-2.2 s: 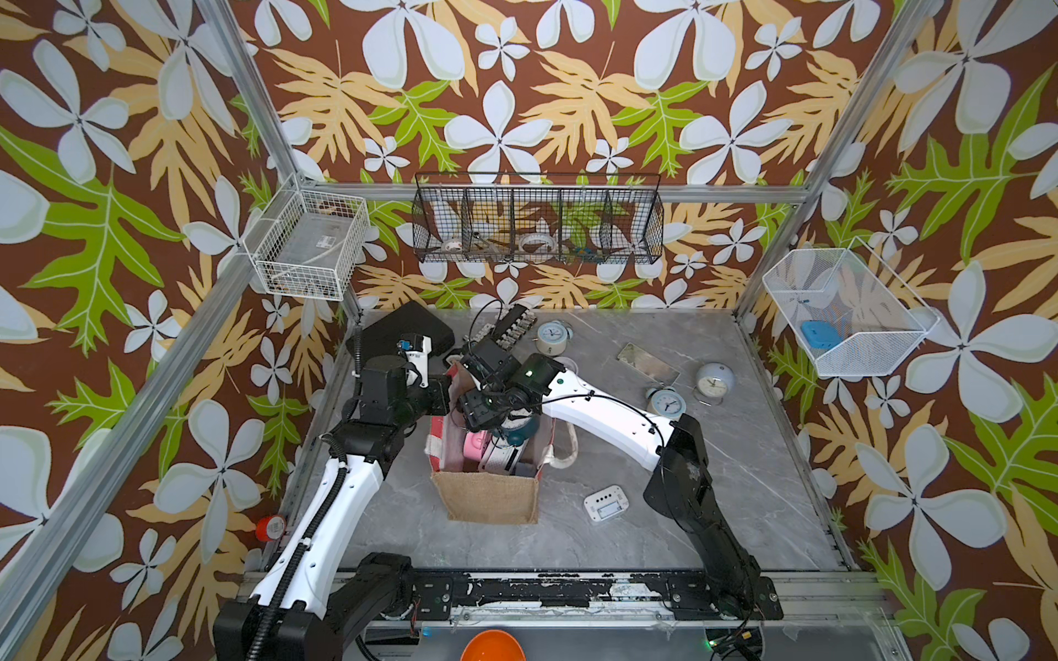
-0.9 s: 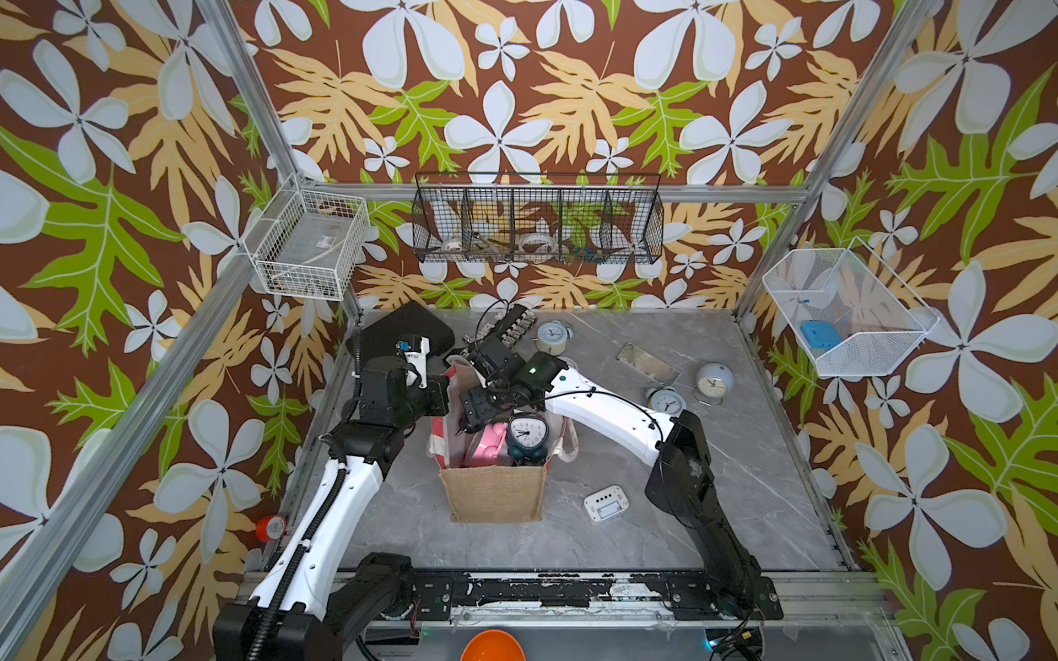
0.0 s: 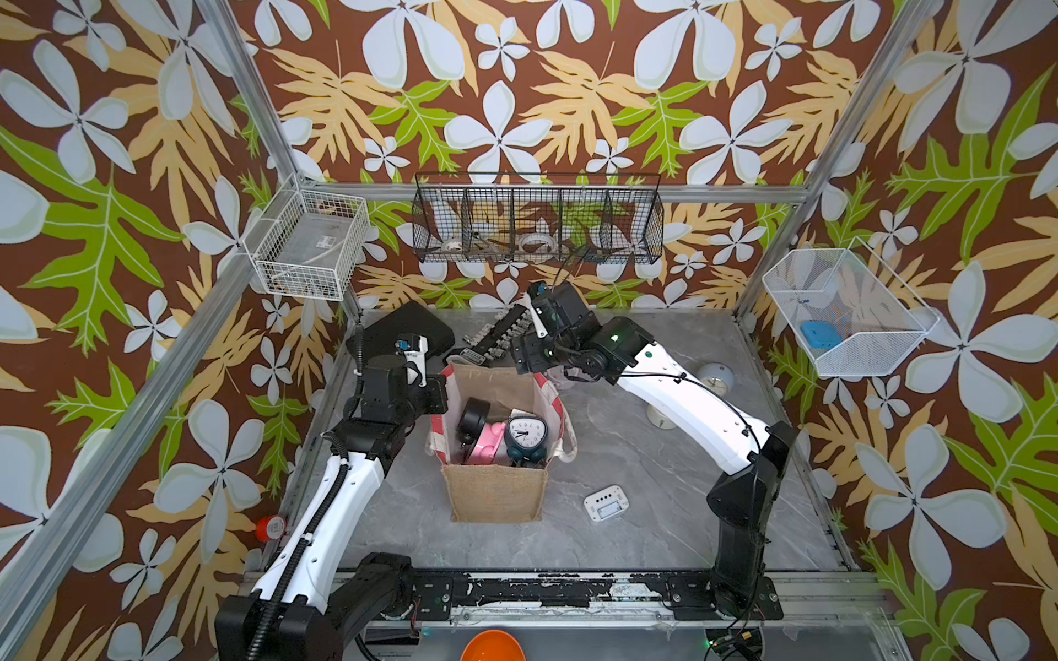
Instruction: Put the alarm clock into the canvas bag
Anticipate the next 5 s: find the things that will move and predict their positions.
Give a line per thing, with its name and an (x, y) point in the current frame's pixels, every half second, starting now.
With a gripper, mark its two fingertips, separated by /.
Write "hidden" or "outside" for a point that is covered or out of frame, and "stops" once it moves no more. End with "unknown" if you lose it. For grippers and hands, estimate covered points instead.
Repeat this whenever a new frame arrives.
lilac round alarm clock: (562, 373) (562, 373) (562, 373) (562, 373) (562, 373) (566, 367) (573, 356) (582, 336) (549, 341) (498, 390) hidden
robot's right gripper: (512, 352)/(550, 340) (554, 343)/(590, 337) (550, 368)/(584, 357) (548, 380)/(580, 368) (548, 378)/(575, 369) (550, 376)/(574, 368) (557, 361)/(582, 353) (570, 337)/(599, 328) (541, 344)/(571, 330) (486, 407)/(514, 384) (457, 449)/(482, 426)

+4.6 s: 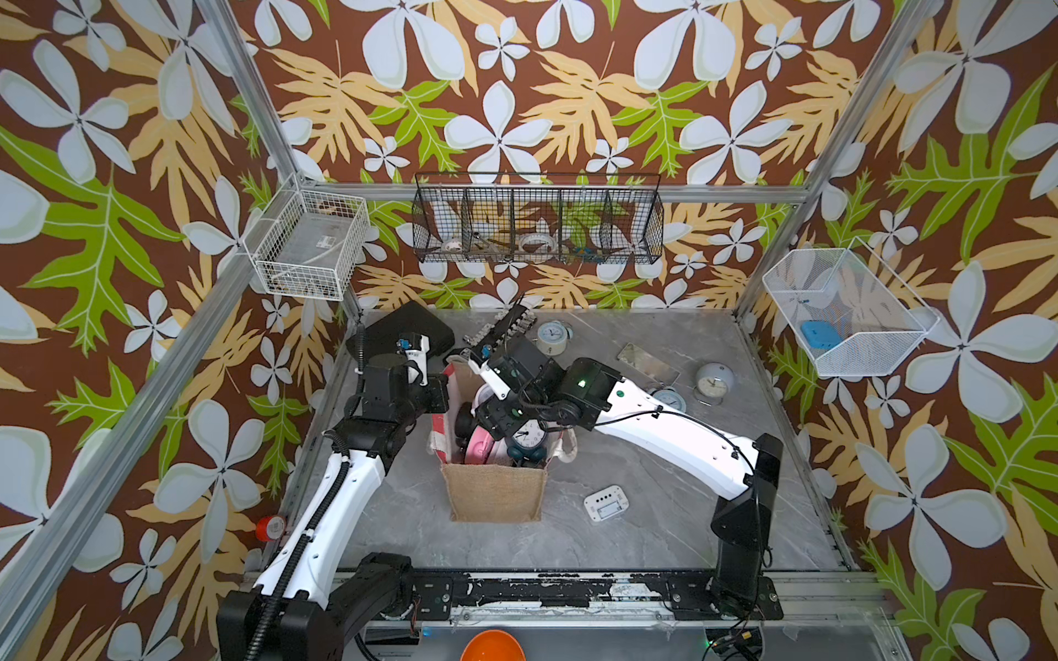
lilac round alarm clock: (488, 402) hidden hidden hidden hidden hidden (465, 463) stops
light blue round alarm clock: (552, 337) (552, 337) (552, 337) (552, 337) (552, 337) (552, 337) (552, 337) (555, 340) (561, 349) (567, 357) (579, 398)
robot's right gripper: (479, 419)/(506, 396) (458, 451)/(483, 428) (461, 460)/(486, 437) (458, 463)/(488, 437) (457, 430)/(490, 401) (518, 349)/(553, 334) (545, 344)/(576, 332) (538, 341)/(568, 328) (537, 337)/(563, 326) (549, 351)/(571, 341) (564, 395)/(588, 384)

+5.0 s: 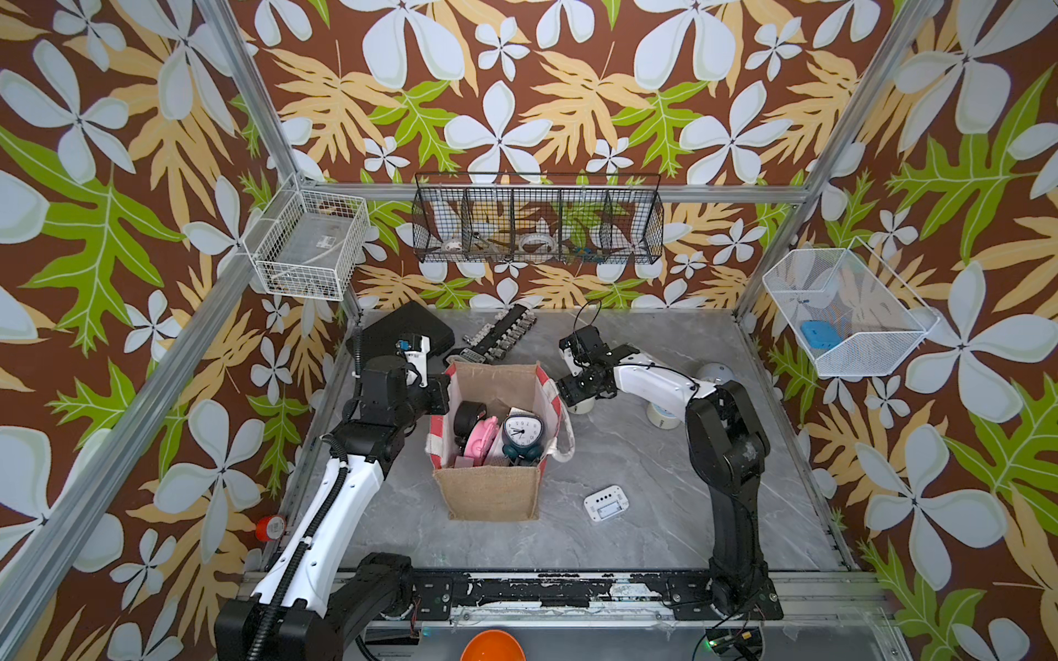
light blue round alarm clock: (579, 398) (608, 433) (610, 431) (612, 430) (615, 422) (611, 398) (567, 368) (513, 402) (509, 449) hidden hidden
robot's right gripper: (564, 395)/(588, 384) (593, 432)/(620, 419) (591, 432)/(622, 418) (591, 437)/(622, 423) (595, 434)/(622, 422) (600, 398)/(629, 386) (557, 369)/(587, 352) (502, 411)/(527, 386) (504, 465)/(524, 435) (503, 483)/(522, 453) (497, 490)/(518, 453)

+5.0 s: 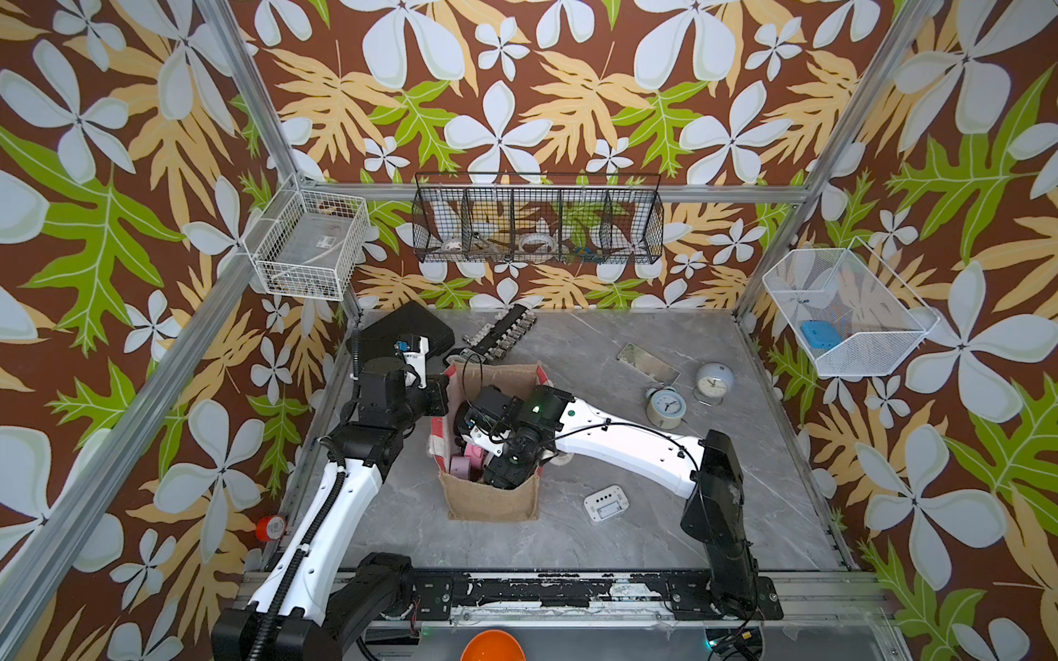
white rectangular alarm clock: (607, 504) (607, 504) (607, 504) (607, 504) (607, 504) (607, 504) (607, 504) (606, 504) (604, 499) (600, 480) (587, 449)
robot's right gripper: (497, 490)/(518, 453) (496, 481)/(518, 443) (500, 448)/(527, 411) (540, 423)/(573, 393) (593, 440)/(629, 411) (624, 514)/(631, 465) (623, 532)/(614, 485) (612, 528)/(603, 486) (610, 521)/(605, 496) (605, 502)/(602, 480) (597, 467)/(599, 443)

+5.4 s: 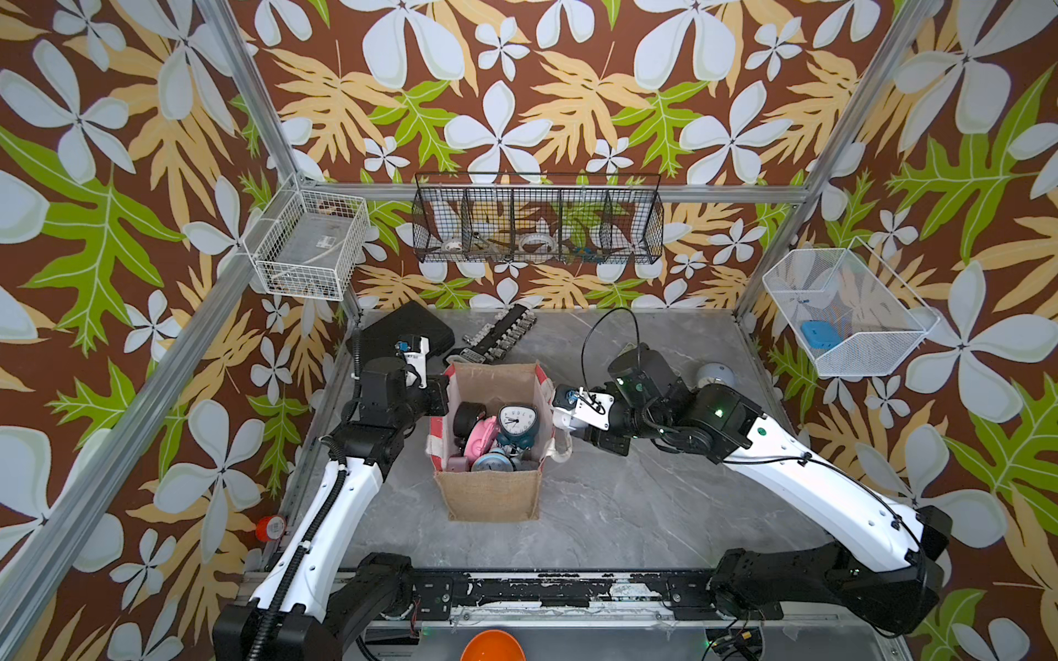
white rectangular alarm clock: (572, 418) (506, 408) (471, 448) hidden hidden hidden (499, 461) stops
robot's right gripper: (573, 433)/(578, 409) (506, 429)/(513, 407) (473, 470)/(480, 451) (477, 501)/(484, 481) (477, 500)/(488, 469) (481, 466)/(495, 432) (544, 383)/(569, 362) (625, 366)/(655, 362) (645, 399)/(682, 397) (648, 406)/(686, 404) (649, 410)/(682, 409)

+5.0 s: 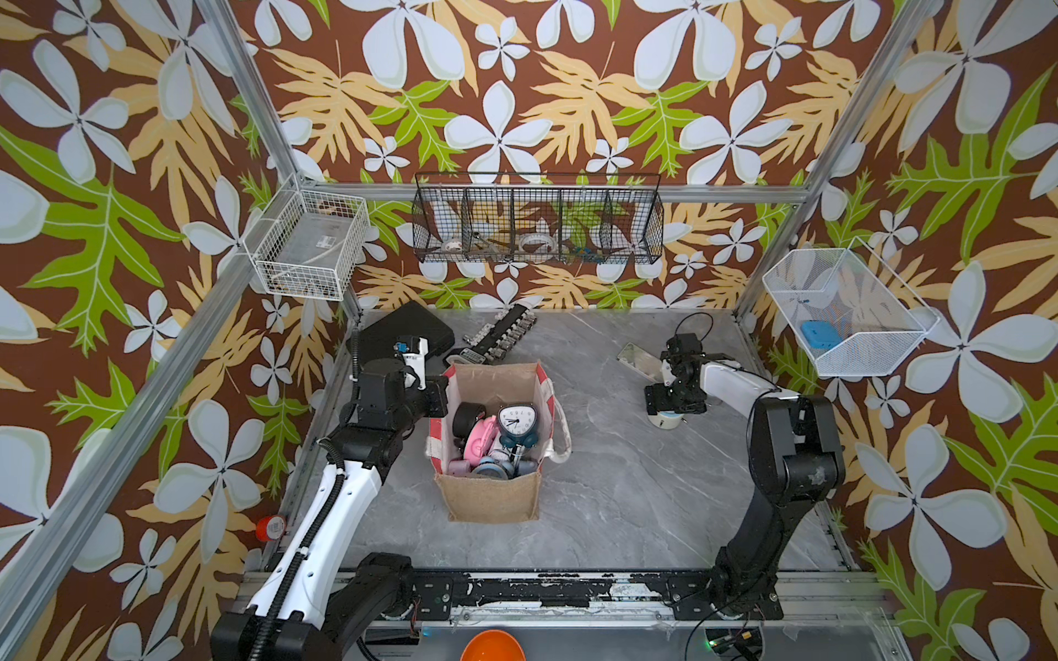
blue and cream round alarm clock: (665, 408) (666, 407) (668, 378) (607, 372) (547, 366) (504, 367) (489, 381) (473, 395) (472, 403) stops
robot's right gripper: (649, 410)/(682, 409) (651, 407)/(681, 406) (650, 378)/(680, 377) (620, 345)/(651, 340) (544, 352)/(575, 337) (486, 391)/(514, 372) (468, 413)/(493, 395) (467, 416)/(492, 398) (474, 417)/(499, 399) (468, 423)/(493, 405) (466, 426)/(497, 403)

